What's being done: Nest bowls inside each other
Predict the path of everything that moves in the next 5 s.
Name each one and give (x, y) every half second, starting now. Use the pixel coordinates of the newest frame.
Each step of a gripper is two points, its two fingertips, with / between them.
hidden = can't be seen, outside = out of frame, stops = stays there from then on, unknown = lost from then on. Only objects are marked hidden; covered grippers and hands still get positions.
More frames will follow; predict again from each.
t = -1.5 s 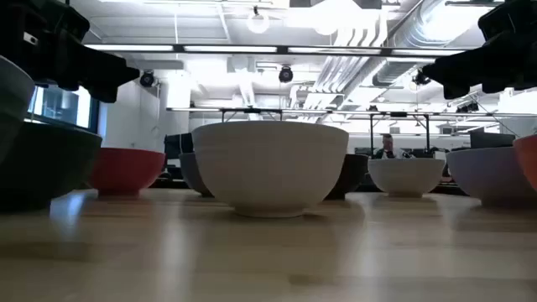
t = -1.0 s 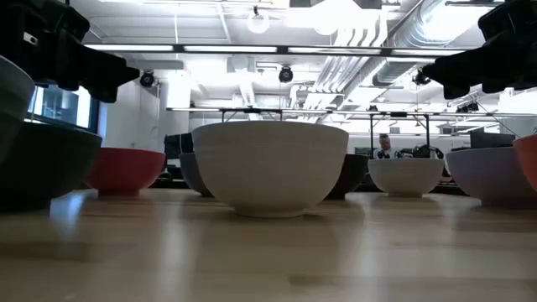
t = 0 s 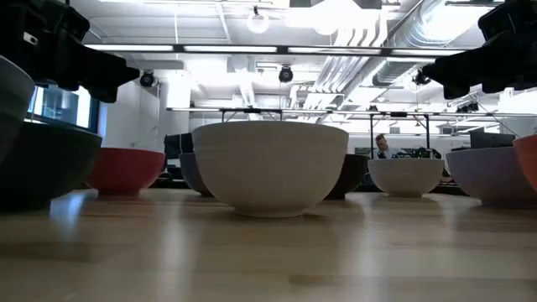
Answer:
robot's left gripper: (140, 61)/(128, 52) (140, 61)/(128, 52) (140, 61)/(128, 52) (140, 61)/(128, 52) (140, 59)/(128, 51) (140, 56)/(128, 49) (140, 56)/(128, 49) (141, 54)/(129, 39) (142, 52)/(131, 40) (143, 51)/(132, 42) (149, 65)/(139, 55)
robot's right gripper: (433, 66)/(422, 72) (434, 66)/(422, 72) (433, 66)/(422, 72) (433, 66)/(422, 72) (433, 66)/(422, 72) (435, 63)/(423, 73) (434, 56)/(424, 70) (431, 58)/(422, 71) (424, 75)/(417, 84) (419, 59)/(417, 71) (456, 46)/(461, 57)

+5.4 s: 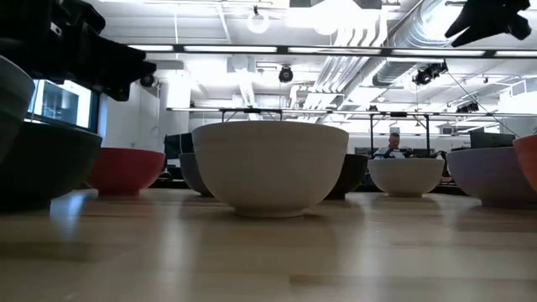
white ribbed bowl: (406, 177) (406, 177) (406, 177) (406, 177) (406, 177) (406, 177) (406, 177) (406, 177) (405, 175) (400, 168) (395, 169)
robot's left gripper: (158, 56)/(148, 45) (161, 71)/(152, 60) (160, 75)/(151, 63) (159, 79)/(150, 68) (154, 74)/(141, 61) (157, 76)/(147, 65) (157, 76)/(147, 65) (157, 76)/(147, 65) (157, 78)/(146, 67) (155, 86)/(144, 76) (157, 87)/(147, 77)
robot's right gripper: (444, 40)/(451, 47) (437, 73)/(447, 74) (417, 118)/(426, 118) (408, 138)/(414, 137) (408, 141)/(413, 141) (409, 156)/(414, 155) (408, 165)/(414, 164) (406, 165)/(412, 164) (405, 165)/(408, 165) (409, 177)/(411, 177) (409, 171)/(409, 171)

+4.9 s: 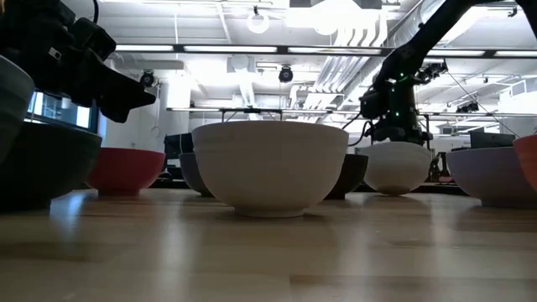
white ribbed bowl: (395, 169) (397, 172) (395, 169) (380, 141) (357, 106) (324, 68) (306, 72) (285, 57) (277, 82) (269, 106) (266, 129)
robot's left gripper: (157, 87)/(147, 77) (156, 87)/(147, 77) (157, 87)/(147, 77) (157, 88)/(149, 77) (158, 86)/(149, 76) (161, 89)/(155, 81) stops
robot's right gripper: (409, 173)/(409, 173) (410, 168)/(410, 168) (409, 158)/(409, 158) (401, 130)/(401, 130) (373, 100)/(373, 100) (345, 80)/(345, 80) (334, 86)/(334, 86) (319, 82)/(319, 82) (303, 92)/(303, 92) (307, 117)/(307, 117) (298, 129)/(298, 129)

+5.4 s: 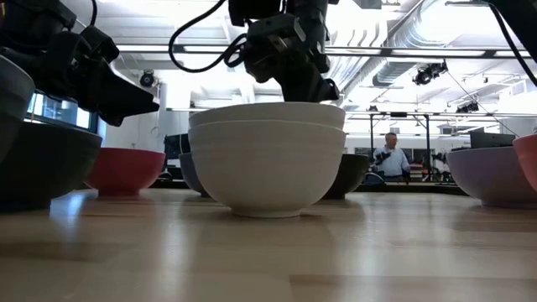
robot's left gripper: (160, 96)/(155, 87) (160, 96)/(155, 87) (160, 96)/(155, 88) (171, 63)/(168, 55) (178, 70)/(182, 68) (199, 127)/(201, 126) (211, 133)/(214, 130) (209, 143)/(212, 140) (210, 149)/(213, 146) (199, 152)/(202, 149) (197, 152)/(200, 149)
robot's right gripper: (296, 131)/(297, 132) (289, 126)/(298, 134) (307, 98)/(314, 100) (319, 71)/(323, 72) (311, 40)/(314, 44) (311, 36)/(313, 41) (314, 40)/(316, 44) stops

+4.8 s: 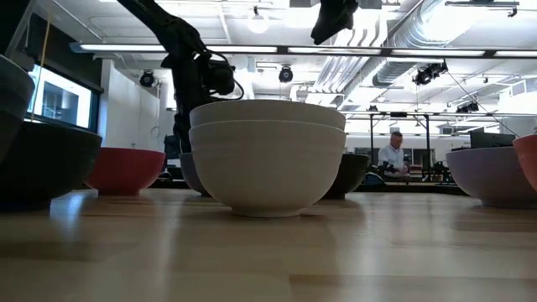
blue-gray bowl: (217, 174) (217, 174) (203, 172) (216, 147) (236, 117) (237, 86) (239, 65) (246, 51) (251, 78) (257, 105) (263, 132)
robot's left gripper: (198, 152)/(200, 149) (198, 151)/(199, 149) (199, 150)/(199, 150) (207, 148)/(207, 148) (232, 99)/(232, 99) (237, 80)/(237, 80) (246, 64)/(246, 64) (254, 53)/(254, 53) (278, 64)/(278, 64) (277, 83)/(277, 83) (276, 104)/(276, 104)
robot's right gripper: (313, 39)/(316, 44) (313, 39)/(316, 44) (313, 39)/(316, 44) (314, 39)/(317, 45) (332, 57)/(335, 60) (347, 69)/(351, 70) (355, 75)/(360, 75) (353, 75)/(358, 75) (358, 76)/(362, 77) stops

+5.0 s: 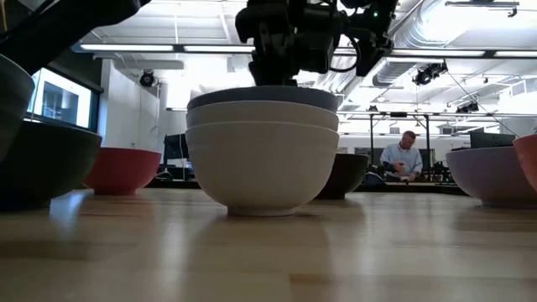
black bowl: (330, 176) (330, 176) (330, 176) (330, 176) (330, 176) (330, 176) (330, 176) (336, 176) (342, 175) (345, 169) (341, 147)
robot's left gripper: (276, 104)/(276, 104) (298, 79)/(294, 68) (257, 11)/outside outside outside outside outside outside stops
robot's right gripper: (359, 77)/(363, 77) (354, 75)/(358, 76) (354, 74)/(358, 79) (344, 109)/(349, 112) (332, 132)/(336, 133) (338, 148)/(338, 150) (344, 165)/(345, 166) (338, 161)/(338, 161) (340, 161)/(340, 161) (344, 148)/(344, 148) (346, 121)/(346, 121)

